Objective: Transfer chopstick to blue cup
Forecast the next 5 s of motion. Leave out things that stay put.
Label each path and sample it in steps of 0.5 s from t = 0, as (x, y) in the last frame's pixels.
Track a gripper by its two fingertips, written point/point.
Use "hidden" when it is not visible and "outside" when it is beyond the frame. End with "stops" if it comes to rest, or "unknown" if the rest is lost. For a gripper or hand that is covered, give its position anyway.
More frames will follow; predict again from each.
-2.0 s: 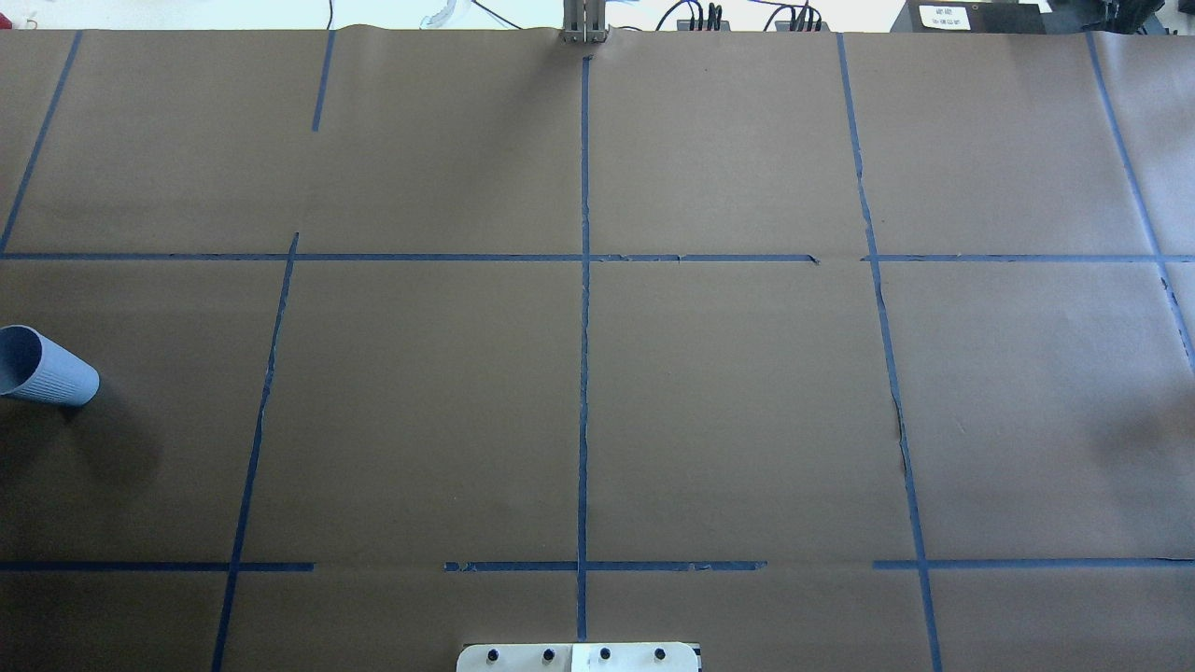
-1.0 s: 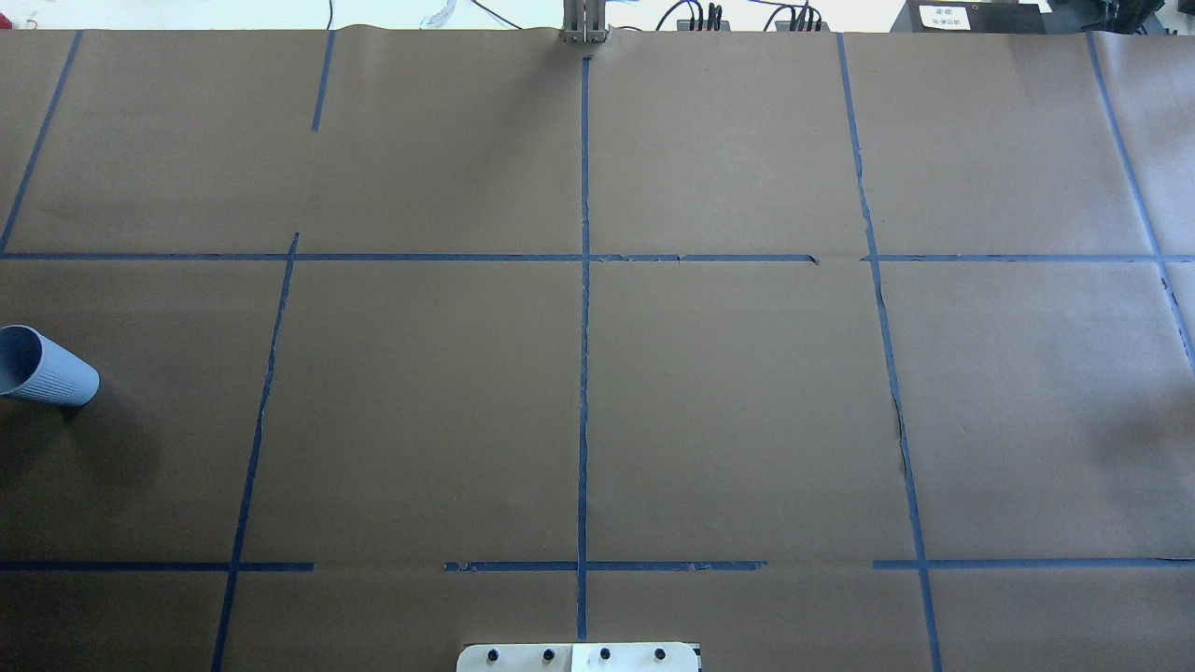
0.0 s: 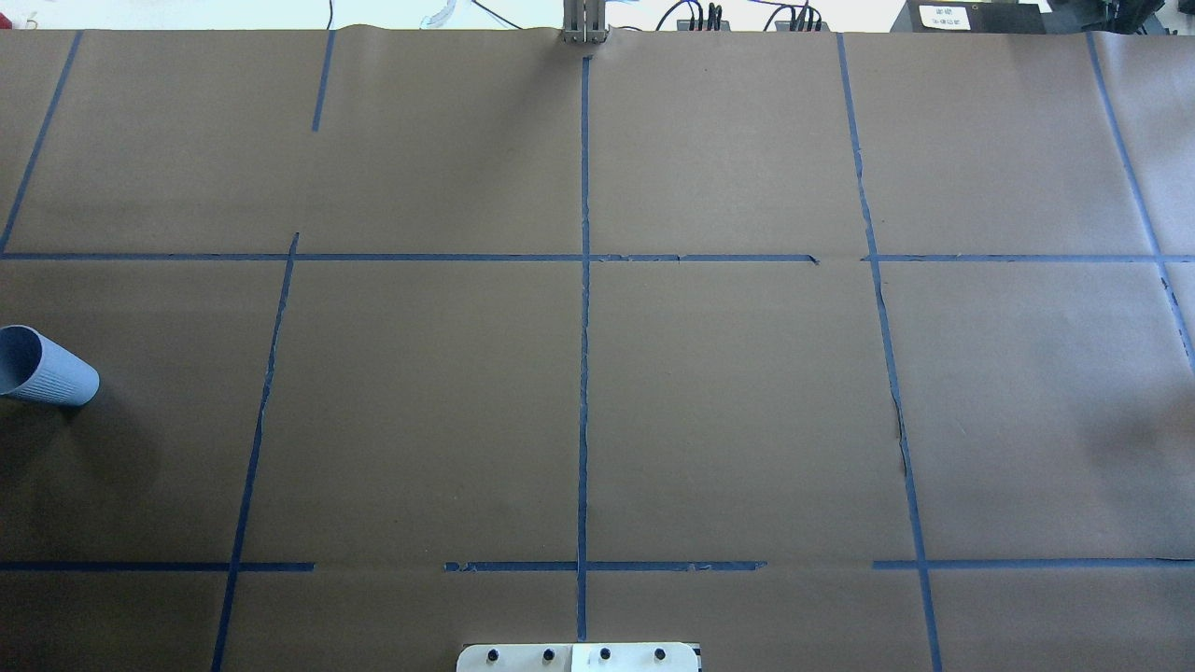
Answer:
blue cup: (45, 366) (45, 366) (45, 366) (83, 329) (286, 314) (490, 332) (570, 355) (588, 376) stops
robot's left gripper: outside outside outside/(11, 367) (42, 335)/(45, 335) (238, 304)/(241, 304) (491, 349)/(495, 349) (544, 352)/(547, 351) (553, 378)/(557, 377) (534, 380)/(574, 378) (458, 348)/(538, 341) (445, 347)/(526, 339)

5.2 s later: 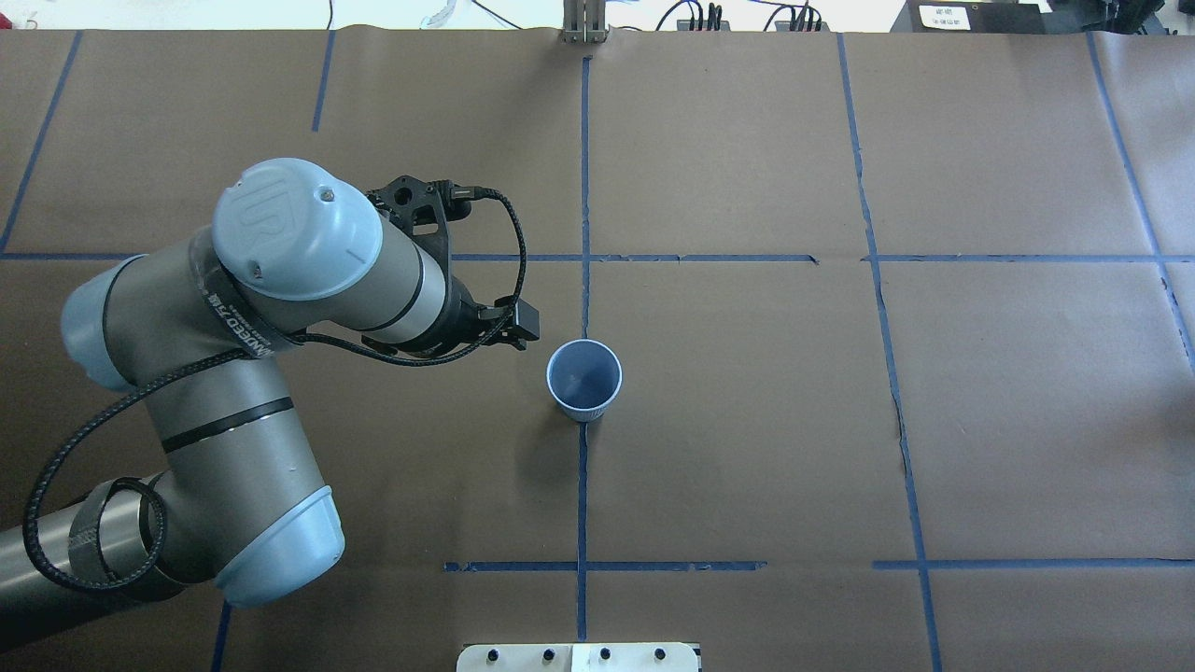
pink chopstick: hidden hidden hidden hidden hidden hidden hidden hidden hidden (1009, 283) (785, 316)
robot's left gripper: (439, 349)/(520, 341) (427, 353)/(507, 345) (425, 351)/(505, 344) (421, 353)/(501, 345) (421, 353)/(501, 345) (418, 351)/(498, 343) (416, 348)/(497, 341) (420, 350)/(500, 341) (423, 351)/(503, 342) (428, 346)/(507, 336) (409, 310)/(488, 298)
robot's right gripper: outside outside outside outside outside outside outside outside outside (1081, 276)/(1088, 281) (800, 329)/(809, 332)

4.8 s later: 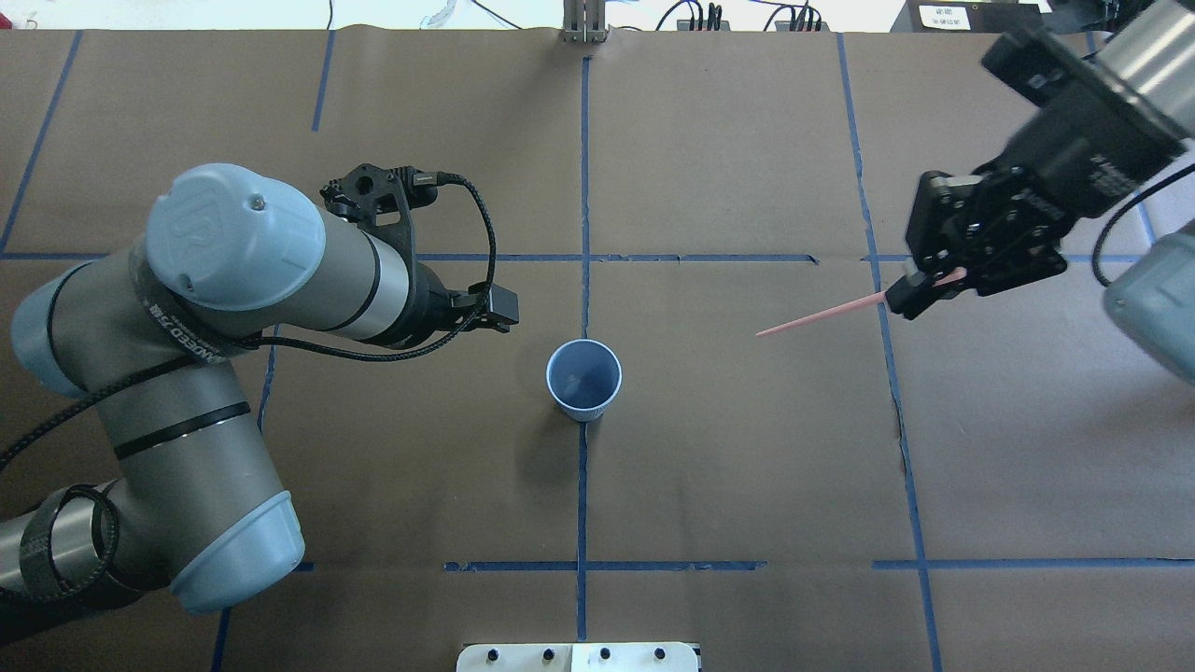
pink chopstick: (861, 304) (688, 331) (632, 328) (611, 368) (616, 385) stops
robot's left gripper: (423, 333)/(503, 323) (360, 267)/(439, 251) (269, 238)/(349, 224) (246, 250)/(323, 237) (231, 253)/(308, 242) (86, 228)/(161, 229) outside outside outside outside outside
robot's right gripper: (895, 306)/(904, 310) (710, 335)/(718, 338) (647, 331)/(656, 334) (621, 369)/(629, 371) (610, 338)/(672, 357) (857, 227)/(932, 265) (1160, 216)/outside outside outside outside outside

